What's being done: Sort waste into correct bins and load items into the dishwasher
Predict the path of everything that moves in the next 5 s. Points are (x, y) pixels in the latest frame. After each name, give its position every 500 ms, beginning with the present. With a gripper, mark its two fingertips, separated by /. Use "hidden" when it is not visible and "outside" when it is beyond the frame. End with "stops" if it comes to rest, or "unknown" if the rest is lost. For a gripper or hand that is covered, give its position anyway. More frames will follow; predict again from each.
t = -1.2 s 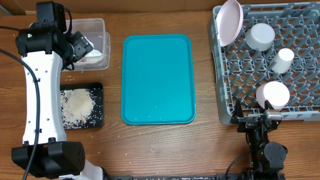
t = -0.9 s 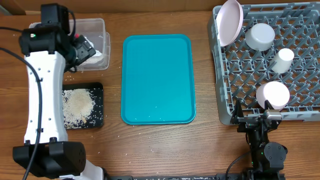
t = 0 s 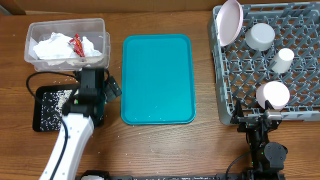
robot's left gripper: (89, 97)/(112, 85) (103, 99)/(127, 101) (103, 107)/(127, 110) (101, 113)/(125, 116) (97, 107)/(122, 111) (91, 105)/(118, 107) (88, 106)/(115, 106) stops

